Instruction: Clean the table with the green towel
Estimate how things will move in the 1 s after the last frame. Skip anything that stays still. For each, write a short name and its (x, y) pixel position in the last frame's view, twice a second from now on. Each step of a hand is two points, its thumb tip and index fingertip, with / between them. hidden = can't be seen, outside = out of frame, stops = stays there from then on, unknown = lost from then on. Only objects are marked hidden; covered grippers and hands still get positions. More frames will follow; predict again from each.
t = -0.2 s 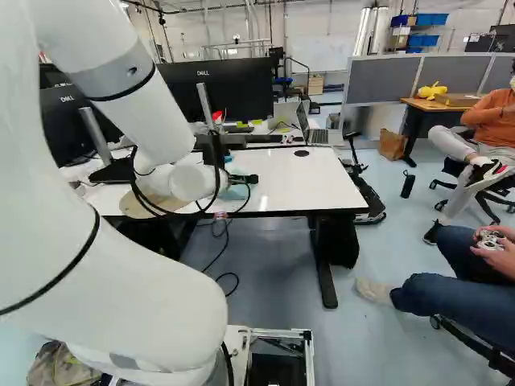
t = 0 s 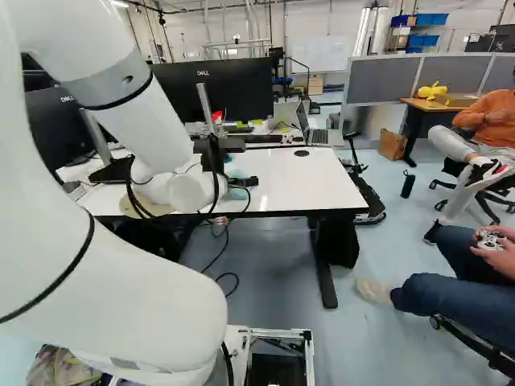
operator's right hand: (498, 240)/(471, 249) (498, 240)/(471, 249) (488, 242)/(471, 249)
hand of person in orange sweater: (490, 114)/(485, 118) (471, 128)/(466, 131) (468, 132)/(468, 140)

